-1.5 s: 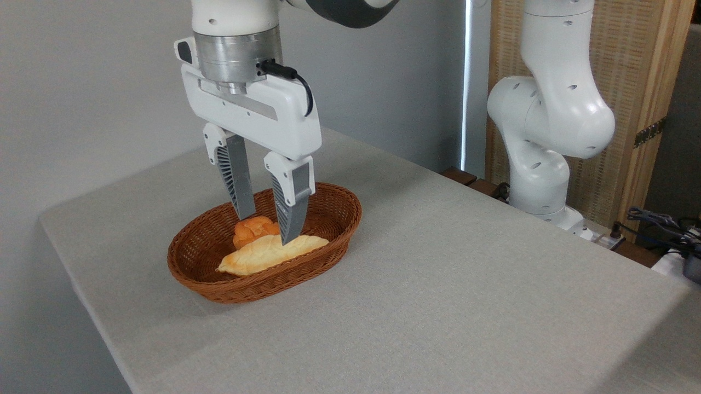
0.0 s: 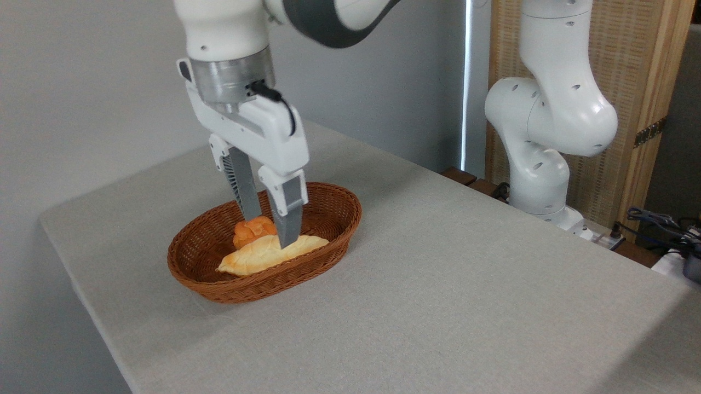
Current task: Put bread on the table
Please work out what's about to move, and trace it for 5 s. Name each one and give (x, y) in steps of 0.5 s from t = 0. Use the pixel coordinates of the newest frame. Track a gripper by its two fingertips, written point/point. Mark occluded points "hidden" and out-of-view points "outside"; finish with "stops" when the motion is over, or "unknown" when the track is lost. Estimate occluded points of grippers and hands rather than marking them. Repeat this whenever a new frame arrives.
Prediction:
long braided bread: (272, 255) (272, 255) (272, 256) (272, 256) (272, 255) (270, 254) (264, 250) (256, 242) (287, 270) (318, 297) (336, 314)
robot gripper: (252, 221)/(286, 247) (257, 231)/(286, 255) (263, 241)/(286, 263) (266, 246)/(284, 264) (267, 248)/(281, 262) (267, 248)/(278, 259) (262, 243)/(272, 253) (255, 233)/(264, 244) (268, 226)/(290, 243) (281, 220)/(315, 242) (289, 216)/(331, 242)

